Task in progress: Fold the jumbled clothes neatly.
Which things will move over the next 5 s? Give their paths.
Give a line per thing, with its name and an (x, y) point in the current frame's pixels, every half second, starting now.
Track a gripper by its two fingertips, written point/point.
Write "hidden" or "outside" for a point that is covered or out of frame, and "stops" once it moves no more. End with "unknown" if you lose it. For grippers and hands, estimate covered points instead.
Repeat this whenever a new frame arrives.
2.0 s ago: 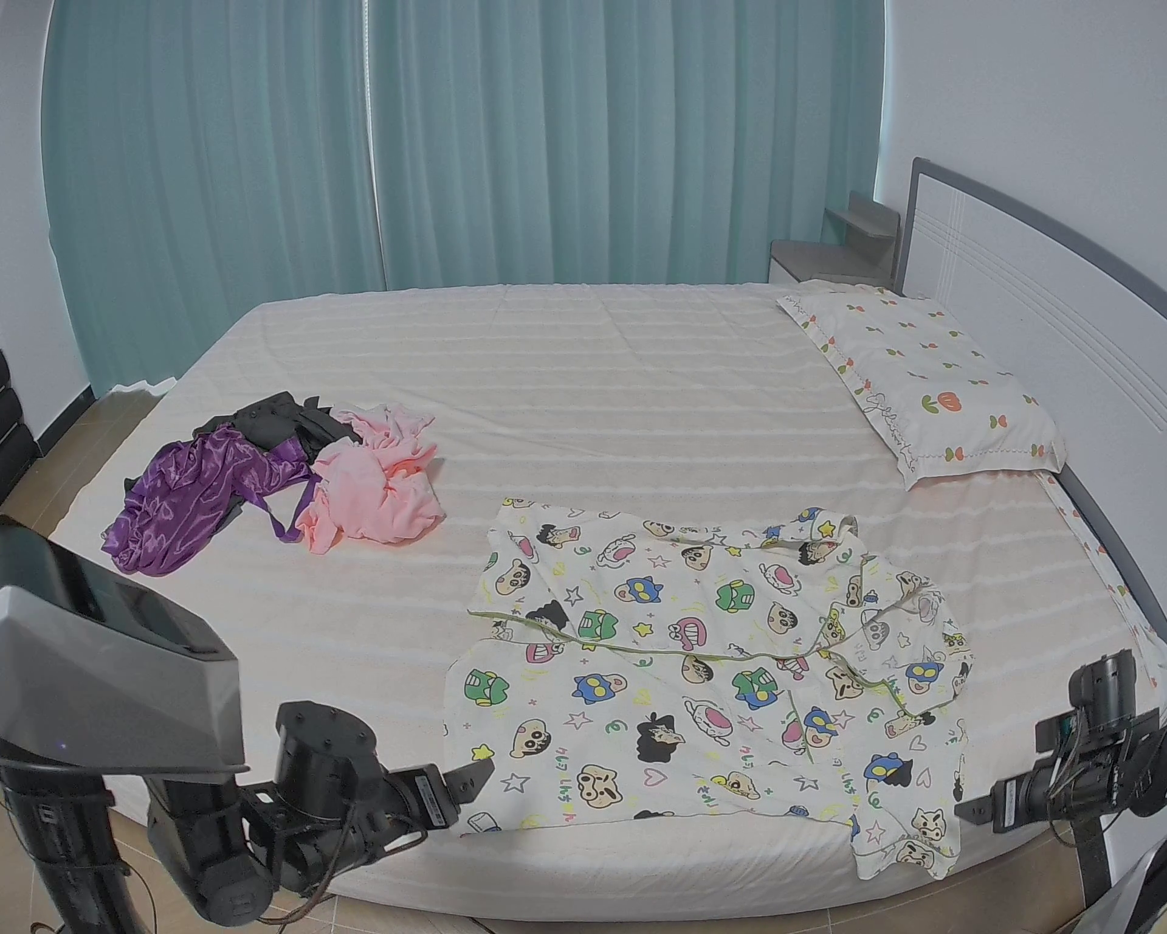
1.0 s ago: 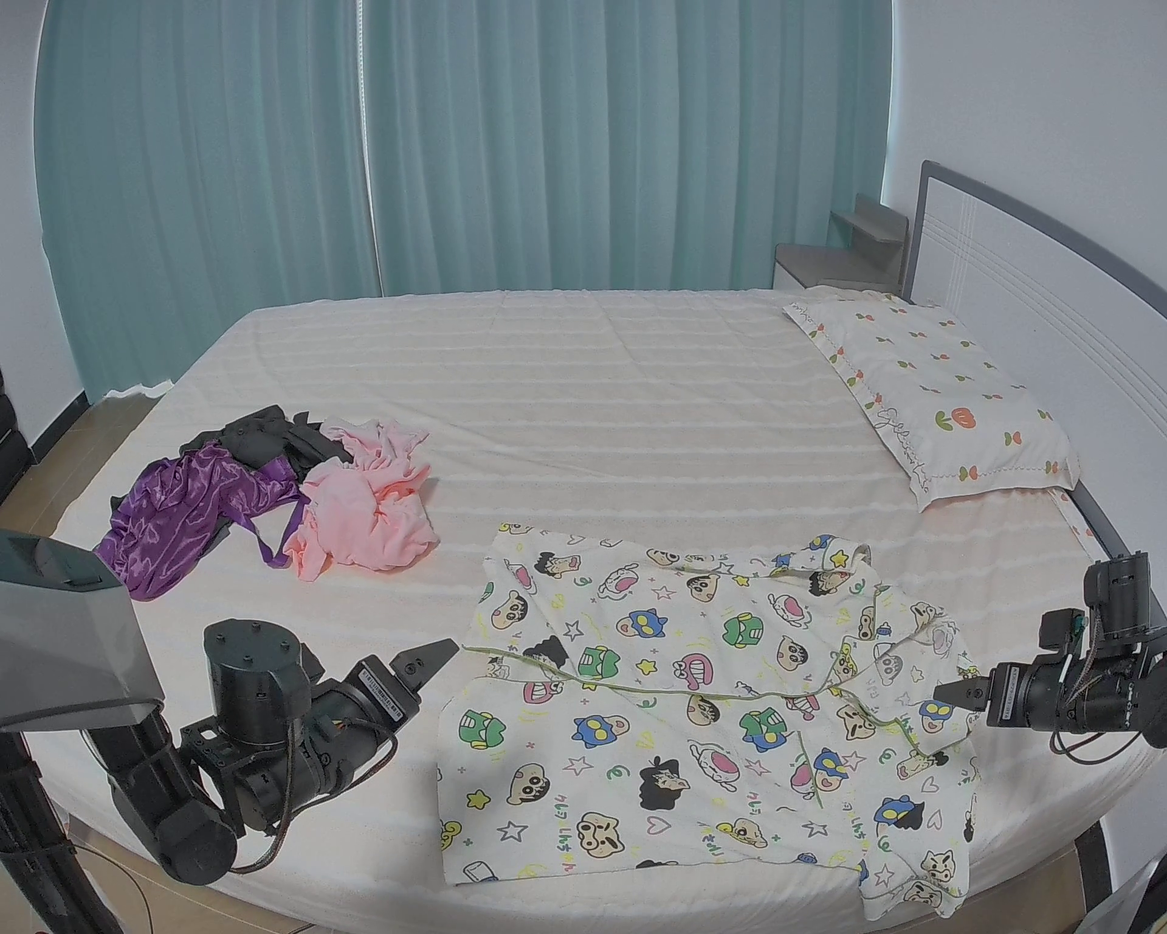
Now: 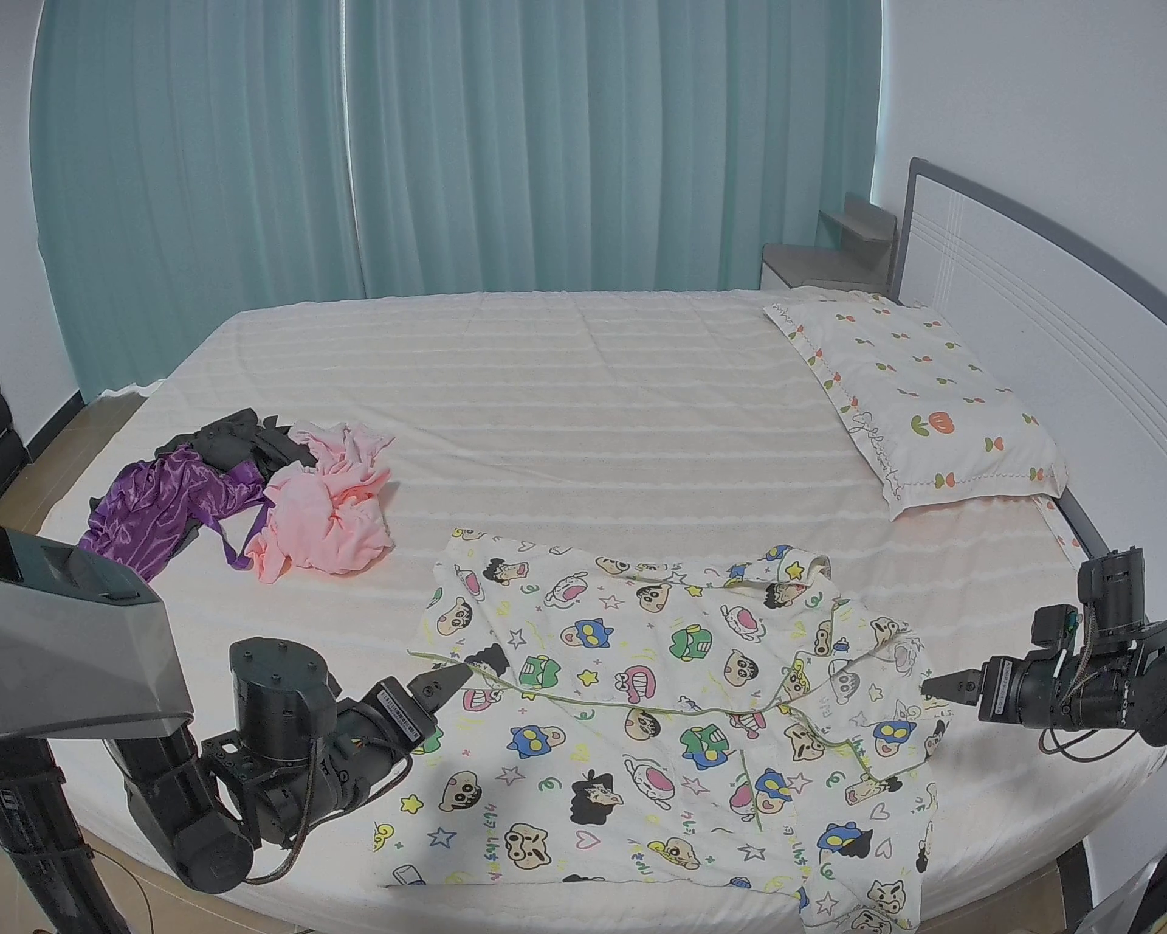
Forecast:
white cartoon-print pajama shirt: (658, 724) (656, 750) (634, 753) (628, 759) stops
robot's left gripper: (407, 727)/(467, 674) (419, 734)/(481, 683) (427, 740)/(491, 692) (424, 737)/(487, 687) (417, 731)/(480, 682) (415, 730)/(477, 679) (413, 729)/(474, 679) (411, 734)/(473, 684) stops
robot's right gripper: (926, 685)/(986, 697) (920, 685)/(981, 699) (896, 645)/(954, 674) (791, 554)/(845, 608) (752, 566)/(805, 616) (753, 568)/(781, 594) (763, 536)/(766, 539) (745, 515)/(749, 517) (718, 513)/(777, 543) (765, 526)/(819, 559) (756, 540)/(809, 572)

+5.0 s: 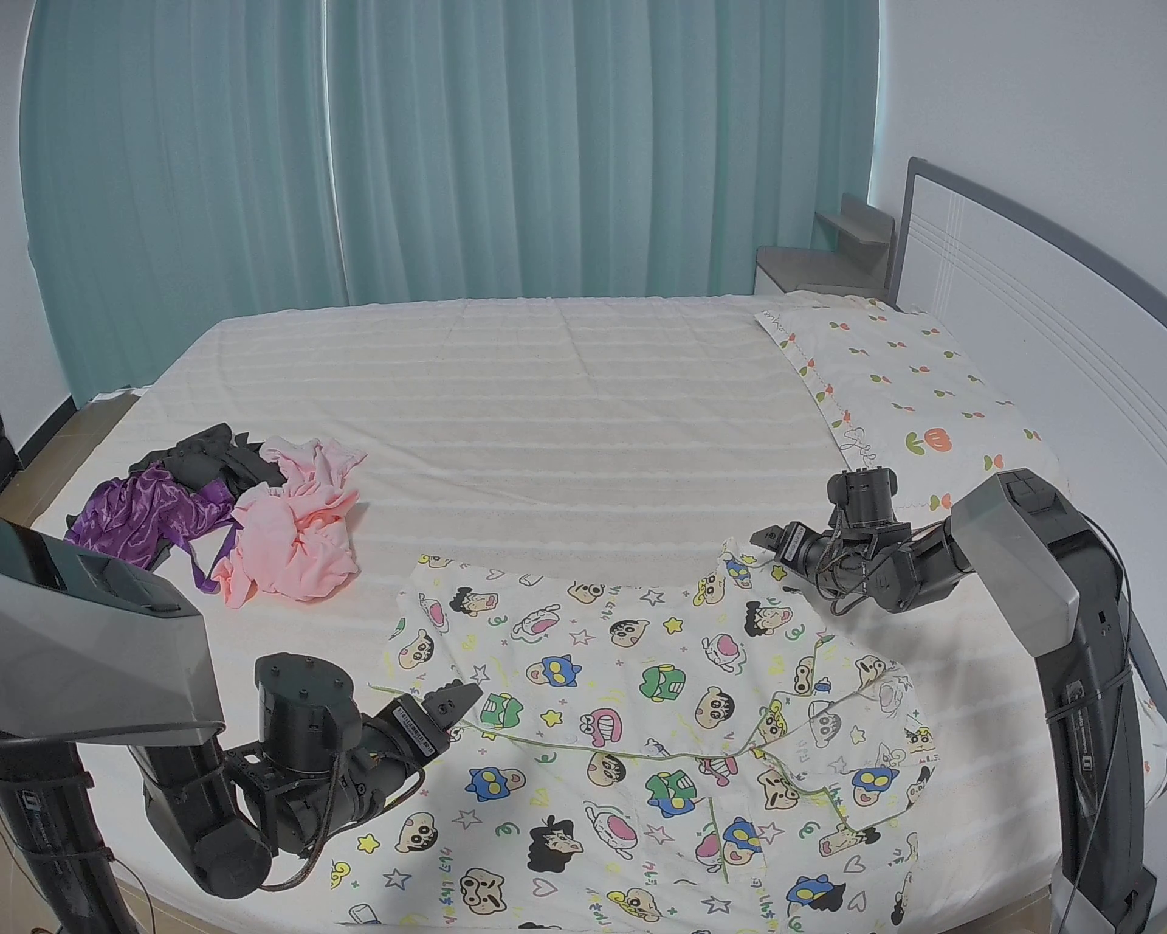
white cartoon-print pajama shirt: (625, 757) (625, 757) (631, 750) (633, 750) (633, 750) (657, 722) (673, 704) (701, 701) (739, 712) (745, 736) (746, 746)
robot's left gripper: (412, 740)/(473, 691) (408, 740)/(469, 690) (408, 739)/(469, 690) (408, 739)/(469, 690) (401, 737)/(462, 687) (399, 737)/(460, 686) (398, 722)/(458, 669) (395, 715)/(453, 661) (396, 716)/(452, 662) (401, 725)/(458, 672) (433, 708)/(496, 665)
robot's right gripper: (756, 540)/(809, 572) (776, 561)/(779, 563) (791, 522)/(794, 524) (776, 508)/(807, 528) (805, 517)/(857, 553) (853, 546)/(903, 593) (874, 552)/(919, 606) (862, 565)/(908, 618) (858, 571)/(905, 624) (856, 575)/(903, 627) (850, 580)/(898, 631)

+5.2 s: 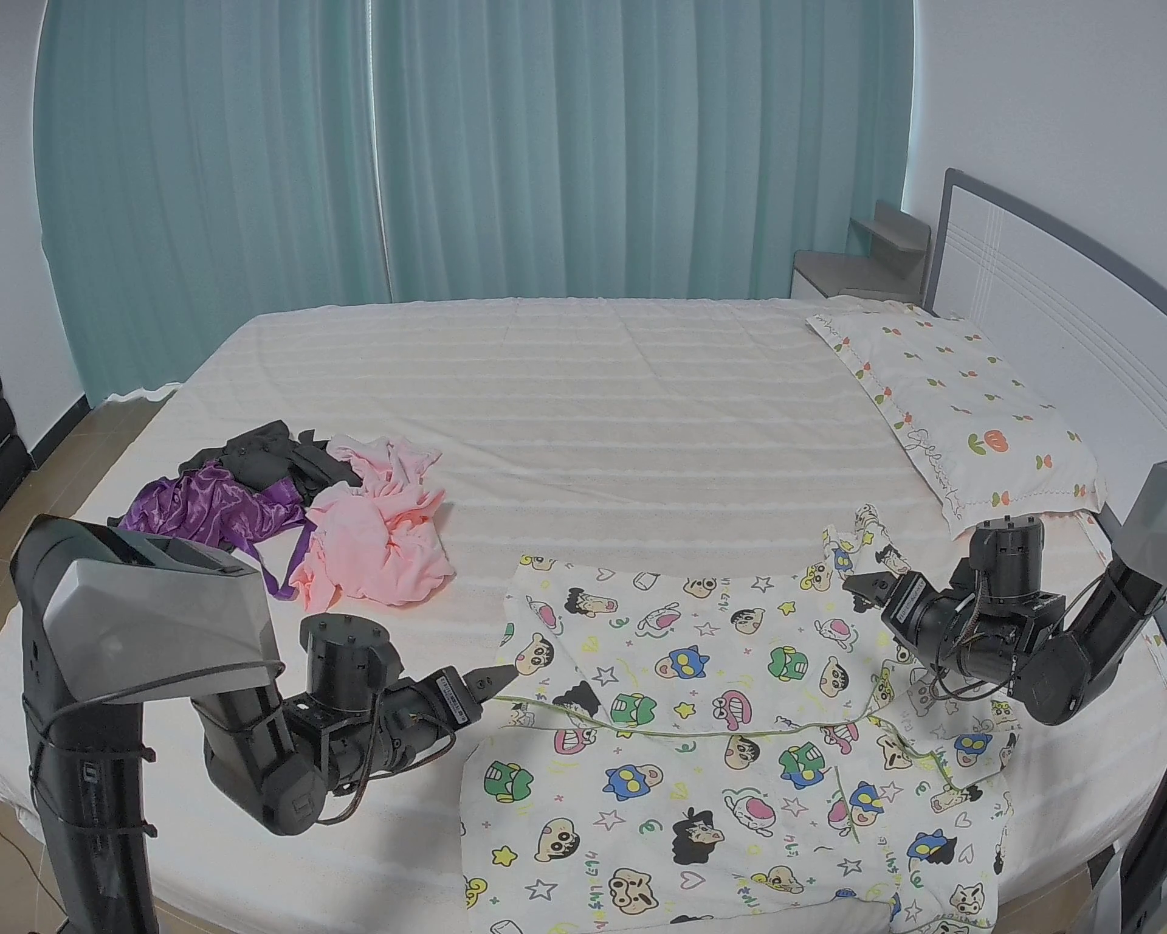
white cartoon-print pajama shirt: (746, 746) (746, 746) (746, 746) (745, 747) (743, 749) (742, 750) (742, 750) (741, 741) (733, 701) (713, 687) (693, 672)
robot's left gripper: (446, 706)/(511, 673) (465, 696)/(533, 674) (482, 685)/(532, 669) (491, 696)/(495, 695) (476, 704)/(480, 703) (471, 714)/(475, 713) (438, 718)/(511, 700) (425, 739)/(502, 706) (436, 790)/(517, 763) (447, 804)/(529, 778) (434, 829)/(518, 808)
robot's right gripper: (848, 585)/(896, 636) (847, 588)/(895, 638) (846, 587)/(895, 638) (846, 589)/(895, 639) (846, 590)/(894, 640) (845, 592)/(894, 642) (846, 593)/(895, 643) (877, 610)/(928, 653) (903, 663)/(957, 690) (897, 697)/(955, 713) (892, 748)/(955, 746)

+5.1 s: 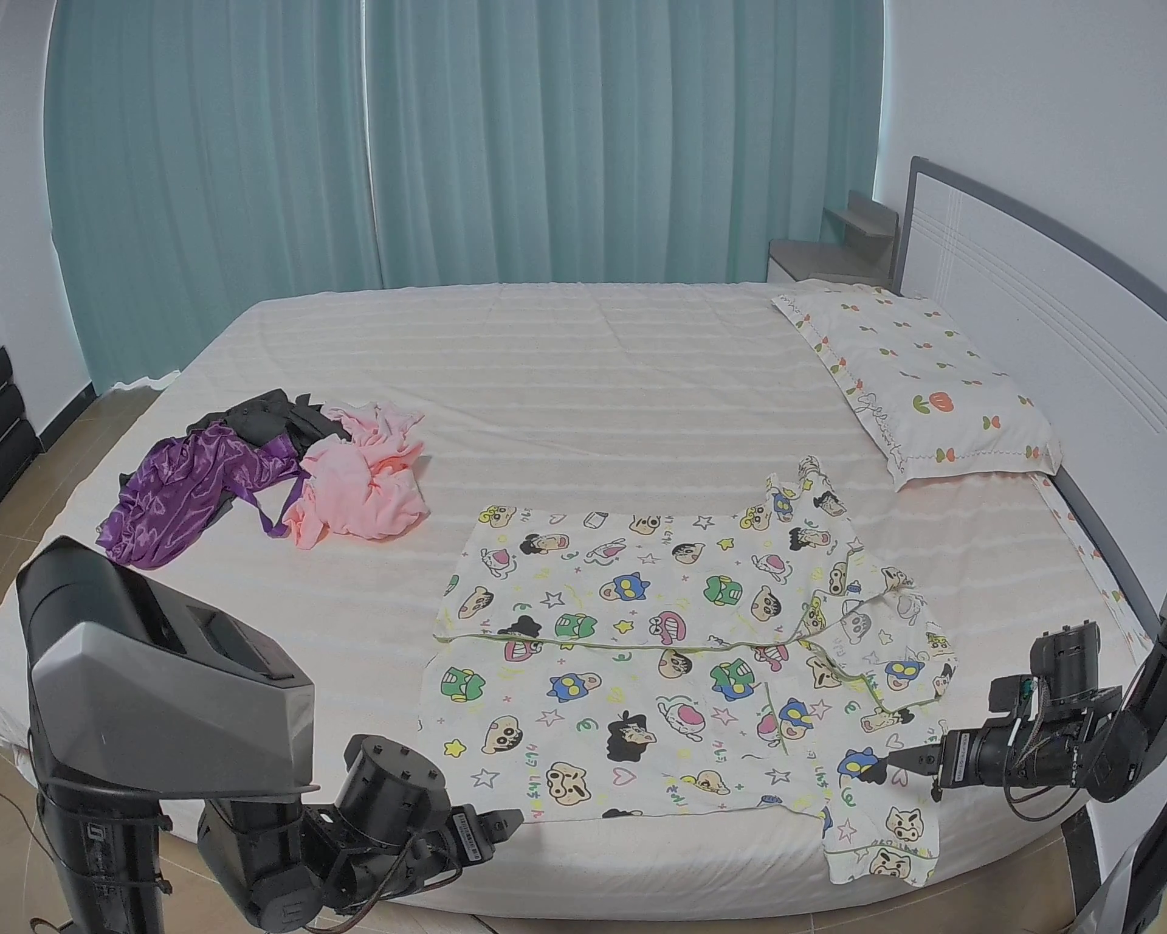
white cartoon-print pajama shirt: (689, 669) (689, 673) (689, 673) (689, 673) (689, 673) (689, 673) (689, 673) (690, 674) (691, 678) (690, 693) (695, 699)
robot's left gripper: (425, 838)/(508, 817) (414, 831)/(496, 809) (421, 818)/(505, 804) (424, 817)/(508, 804) (428, 814)/(511, 800) (418, 824)/(502, 813) (431, 806)/(513, 793) (458, 808)/(462, 807) (441, 807)/(446, 807) (419, 838)/(424, 838) (415, 850)/(419, 850)
robot's right gripper: (890, 761)/(954, 756) (899, 836)/(962, 805) (890, 873)/(950, 838) (881, 868)/(940, 834) (905, 863)/(912, 859) (918, 858)/(921, 857) (918, 858)/(922, 856) (922, 860)/(925, 858) (930, 879)/(933, 877) (938, 891)/(941, 889) (944, 899)/(947, 897)

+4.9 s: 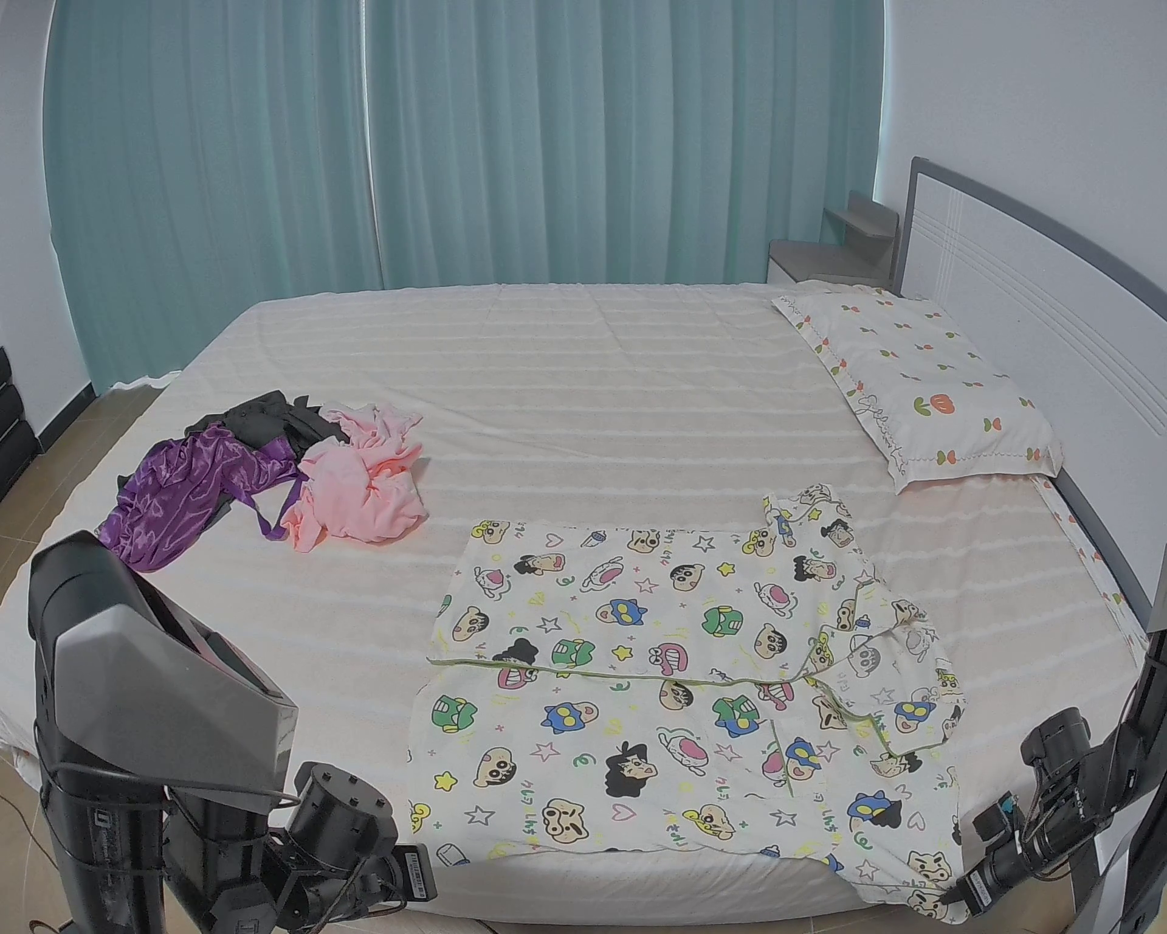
white cartoon-print pajama shirt: (695, 699) (695, 699) (695, 699) (695, 699) (697, 700) (697, 700) (697, 696) (697, 687) (697, 673) (695, 659) (693, 648)
robot's left gripper: (413, 854)/(417, 854) (412, 852)/(441, 852) (409, 838)/(493, 842) (442, 842)/(446, 842) (430, 843)/(434, 843) (435, 821)/(438, 820) (434, 818)/(437, 817) (444, 803)/(448, 802) (448, 773)/(452, 771) (428, 717)/(431, 715) (431, 684)/(434, 681)
robot's right gripper: (944, 900)/(947, 898) (944, 898)/(947, 896) (944, 898)/(947, 896) (945, 899)/(947, 897) (949, 911)/(952, 908) (935, 891)/(938, 889) (941, 851)/(944, 849) (948, 796)/(950, 795) (961, 746)/(962, 744) (959, 717)/(960, 716) (950, 684)/(952, 683)

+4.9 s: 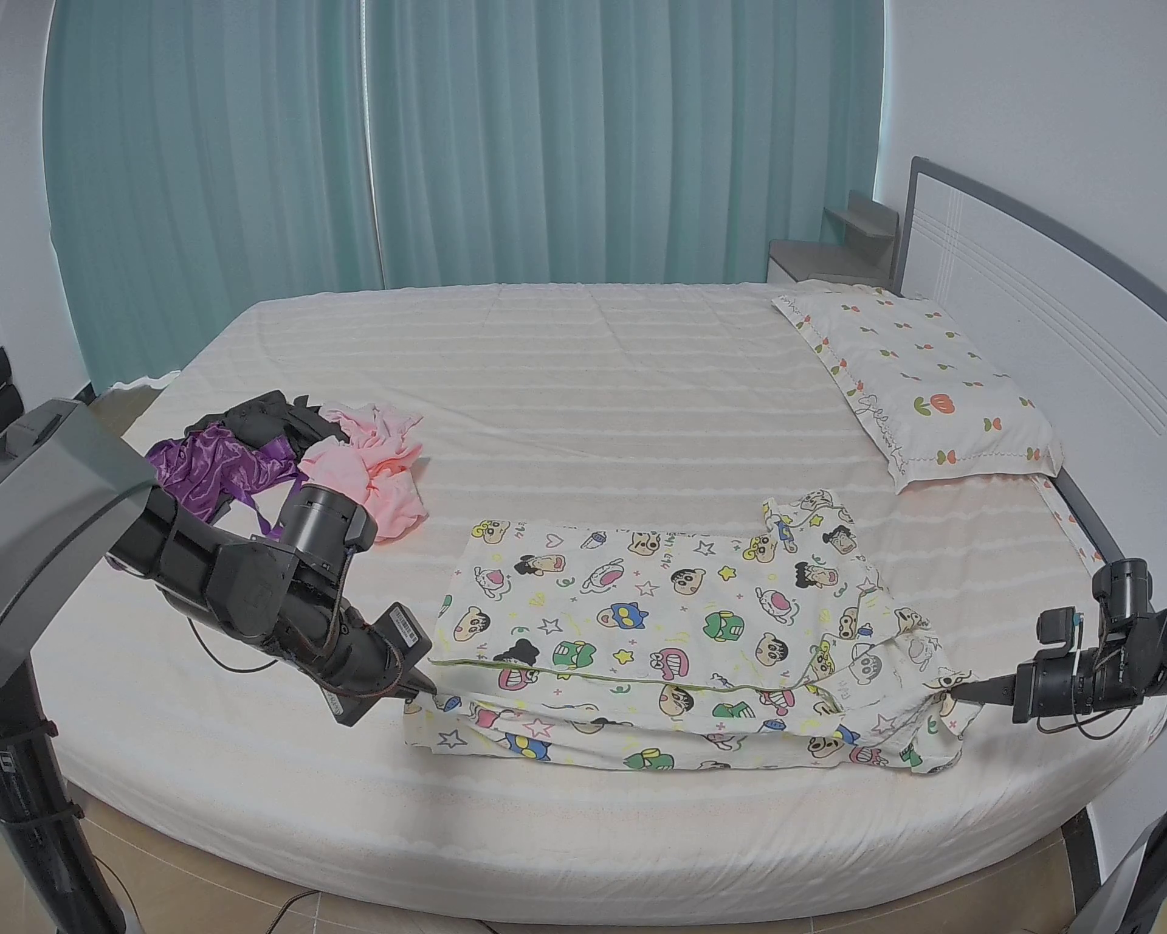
robot's left gripper: (430, 690)/(433, 687) (435, 668)/(438, 665) (440, 646)/(442, 643) (450, 634)/(453, 632) (425, 657)/(483, 600) (407, 655)/(461, 595) (412, 672)/(467, 609) (412, 676)/(481, 631) (448, 654)/(523, 625) (447, 662)/(520, 640) (462, 671)/(490, 662)
robot's right gripper: (952, 689)/(953, 688) (939, 667)/(940, 667) (931, 644)/(932, 644) (926, 642)/(928, 643) (931, 638)/(932, 638) (930, 638)/(932, 639) (924, 609)/(959, 634) (946, 611)/(977, 649) (927, 644)/(957, 676) (920, 652)/(950, 683) (915, 659)/(946, 689)

